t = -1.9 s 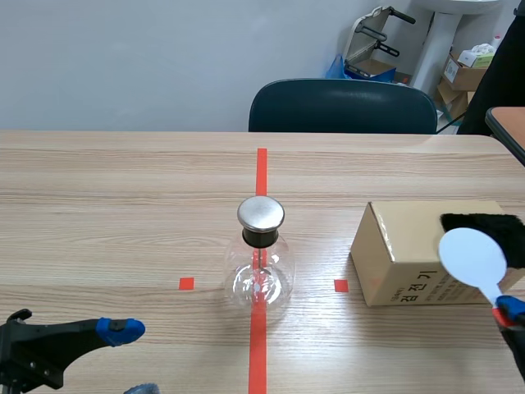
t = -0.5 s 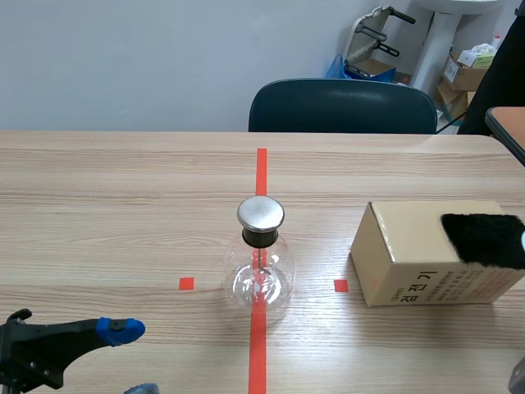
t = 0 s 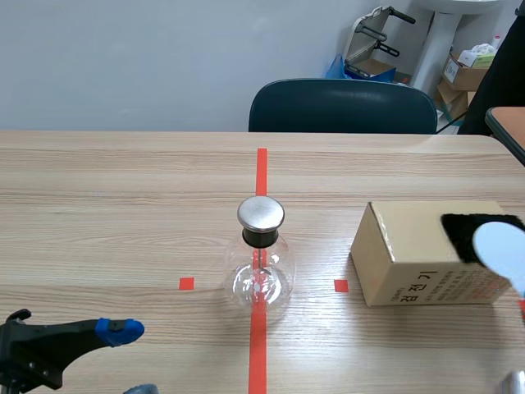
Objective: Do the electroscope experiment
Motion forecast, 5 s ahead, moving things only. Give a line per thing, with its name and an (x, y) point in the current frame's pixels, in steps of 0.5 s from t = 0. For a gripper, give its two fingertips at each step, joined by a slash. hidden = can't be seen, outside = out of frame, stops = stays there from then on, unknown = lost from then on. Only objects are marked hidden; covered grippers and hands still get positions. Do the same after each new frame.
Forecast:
white round paddle with red handle: (506, 256) (490, 261) (503, 258) (503, 258) (504, 236) (506, 213) (444, 133) (390, 95) (347, 122) (342, 168) (341, 186)
robot's left gripper: (139, 334)/(149, 383) (139, 334)/(149, 383) (139, 334)/(149, 383) (145, 353)/(145, 353) (165, 306)/(165, 306) (180, 291)/(180, 291) (197, 280)/(197, 280) (209, 281)/(209, 281) (214, 287)/(214, 287) (218, 286)/(218, 286) (218, 286)/(218, 286)
robot's right gripper: outside (516, 310)/(516, 309) outside outside outside outside (509, 118)/(511, 117) (398, 141)/(398, 140) (363, 162)/(363, 161) (356, 207)/(357, 206) (356, 223)/(356, 222)

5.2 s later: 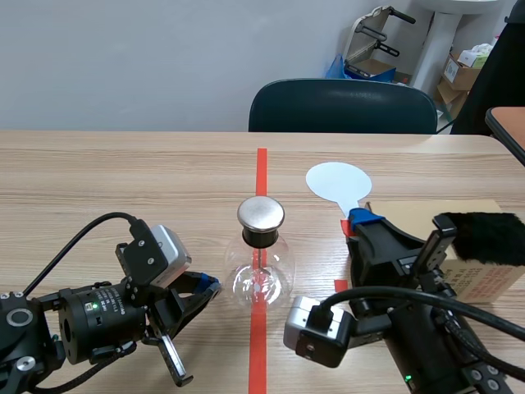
white round paddle with red handle: (340, 187) (340, 187) (340, 187) (340, 187) (340, 187) (340, 187) (340, 187) (329, 191) (278, 208) (257, 218) (281, 206)
robot's right gripper: (355, 223)/(356, 223) (355, 223)/(356, 223) (355, 223)/(356, 223) (355, 223)/(356, 223) (355, 223)/(356, 223) (355, 223)/(356, 223) (355, 223)/(356, 223) (352, 224)/(352, 223) (298, 246)/(298, 245) (286, 254)/(286, 253) (301, 244)/(301, 243)

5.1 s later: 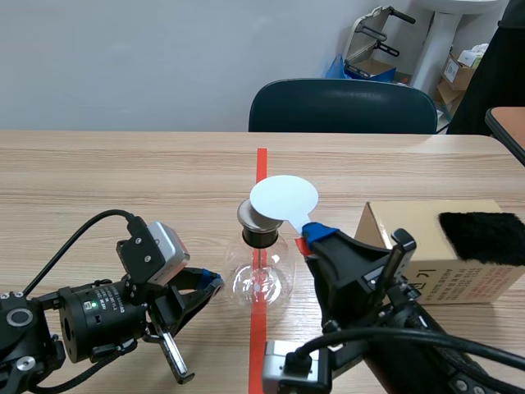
white round paddle with red handle: (287, 204) (363, 185) (373, 184) (349, 189) (292, 202) (269, 211) (296, 202) (365, 184) (396, 182) stops
robot's right gripper: (312, 239)/(312, 238) (376, 220)/(376, 219) (401, 218)/(402, 217) (358, 223)/(358, 222) (302, 244)/(302, 243) (297, 247)/(297, 246) (316, 237)/(316, 236) (385, 219)/(385, 218) (403, 218)/(404, 217) stops

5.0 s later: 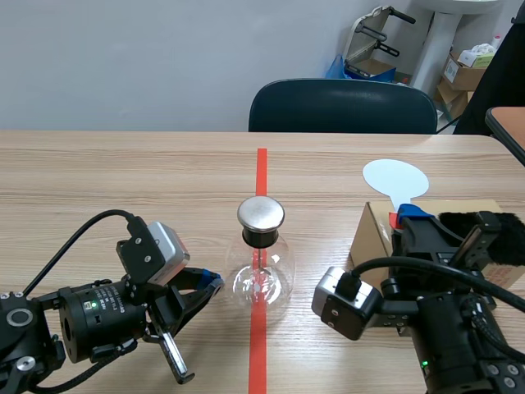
white round paddle with red handle: (396, 182) (384, 183) (371, 184) (358, 185) (290, 202) (276, 209) stops
robot's right gripper: (403, 218)/(404, 217) (403, 218)/(404, 217) (403, 218)/(404, 217) (368, 221)/(368, 220) (312, 239)/(312, 238) (302, 244)/(302, 243) stops

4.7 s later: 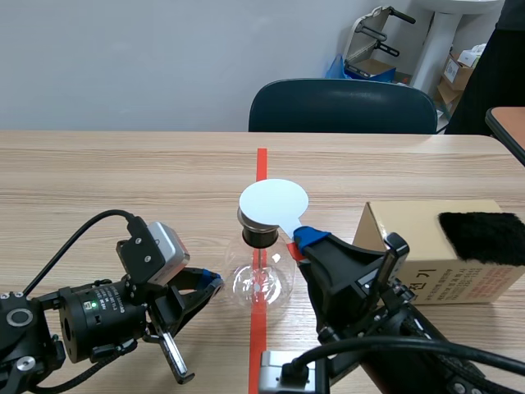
white round paddle with red handle: (276, 208) (276, 208) (276, 208) (304, 200) (331, 192) (358, 185) (402, 183) (352, 185) (296, 203) (279, 208) (320, 193)
robot's right gripper: (302, 244)/(302, 243) (302, 244)/(302, 243) (302, 244)/(302, 243) (302, 244)/(302, 243) (304, 243)/(305, 242) (369, 221)/(369, 220) (408, 218)/(409, 217) (365, 222)/(365, 221) (300, 245)/(300, 244) (291, 250)/(291, 250) (331, 231)/(331, 230)

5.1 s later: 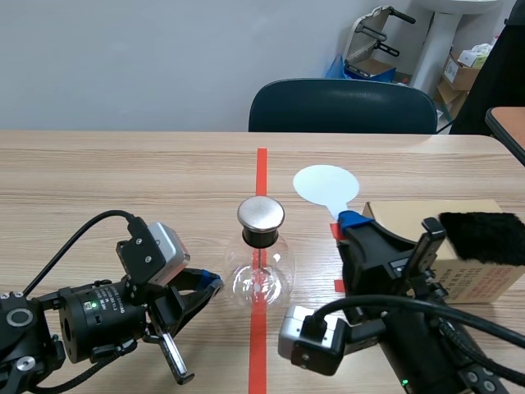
white round paddle with red handle: (328, 190) (380, 183) (337, 190) (283, 205) (272, 210) (289, 203) (353, 187) (382, 183) stops
robot's right gripper: (345, 226)/(345, 225) (389, 219)/(389, 218) (351, 225)/(351, 224) (299, 246)/(299, 245) (296, 247)/(296, 246) (313, 238)/(313, 238) (371, 221)/(372, 220) (392, 219)/(392, 218) stops

